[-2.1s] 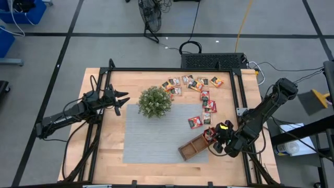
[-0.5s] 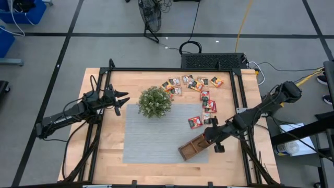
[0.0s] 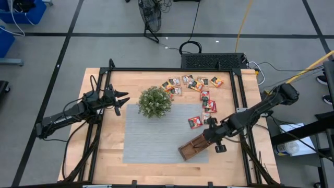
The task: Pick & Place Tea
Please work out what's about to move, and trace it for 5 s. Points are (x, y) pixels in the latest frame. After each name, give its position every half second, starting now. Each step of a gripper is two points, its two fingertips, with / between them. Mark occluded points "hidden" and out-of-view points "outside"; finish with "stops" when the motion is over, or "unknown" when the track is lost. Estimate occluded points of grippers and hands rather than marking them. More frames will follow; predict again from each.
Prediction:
robot's right gripper: (209, 140)/(209, 140) (212, 142)/(212, 142) (211, 140)/(211, 140) (207, 139)/(207, 139) (206, 140)/(206, 140) (204, 141)/(204, 141) (199, 134)/(199, 134) (200, 138)/(200, 137) (206, 142)/(205, 136) (208, 140)/(207, 135) (209, 141)/(208, 137)

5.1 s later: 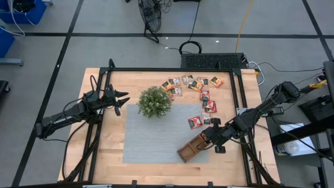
robot's right gripper: (209, 141)/(208, 138) (209, 138)/(209, 138) (207, 135)/(207, 135) (206, 134)/(206, 134) (206, 135)/(205, 133) (197, 134)/(197, 132) (195, 110)/(195, 108) (198, 101)/(200, 95) (201, 101)/(204, 94) stops

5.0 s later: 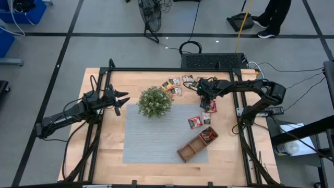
robot's right gripper: (203, 100)/(206, 95) (203, 99)/(205, 95) (204, 97)/(204, 97) (200, 96)/(200, 96) (200, 94)/(202, 90) (203, 98)/(206, 92) (204, 98)/(207, 95) (202, 101)/(202, 101) (197, 108)/(197, 108) (197, 118)/(197, 115) (210, 106)/(215, 101)

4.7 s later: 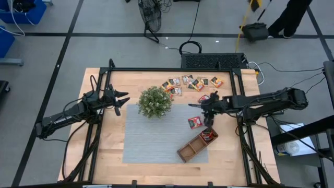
red tea packet: (204, 99) (205, 100) (205, 100) (204, 99) (200, 98) (199, 98) (198, 98) (197, 98) (197, 98) (197, 98) hidden
red tea packet: hidden (210, 105) (210, 105) (208, 104) (206, 100) (204, 99) (201, 99) (203, 100) (199, 104) stops
robot's right gripper: (202, 112)/(203, 107) (212, 105)/(218, 101) (212, 110)/(218, 108) (209, 107)/(215, 104) (206, 104)/(211, 102) (204, 102)/(208, 100) (205, 101)/(205, 101) (200, 97)/(200, 97) (199, 96)/(199, 96) (197, 103)/(200, 97) (196, 106)/(199, 99)

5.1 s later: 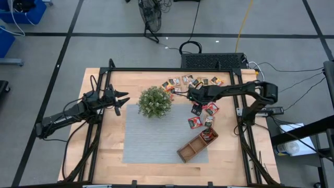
red tea packet: (202, 105) (204, 106) (207, 108) (208, 109) (209, 109) hidden (205, 128) (213, 142) (211, 139) (210, 137) (209, 137)
robot's right gripper: (196, 106)/(199, 99) (197, 107)/(202, 101) (203, 109)/(208, 103) (206, 111)/(208, 108) (204, 110)/(204, 109) (197, 111)/(197, 111) (203, 134)/(203, 134) (214, 146)/(214, 146) (213, 145)/(213, 145) (210, 139)/(210, 138) (210, 140)/(210, 139)

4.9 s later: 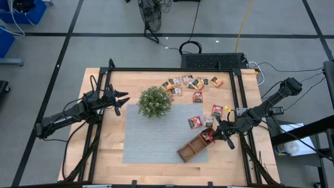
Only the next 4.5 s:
robot's right gripper: (210, 139)/(210, 138) (209, 138)/(209, 136) (208, 134)/(207, 130) (207, 129)/(206, 125) (211, 134)/(209, 129) (201, 127)/(202, 120) (204, 138)/(205, 130) (204, 136)/(204, 129) (205, 137)/(205, 132) (205, 135)/(205, 134)

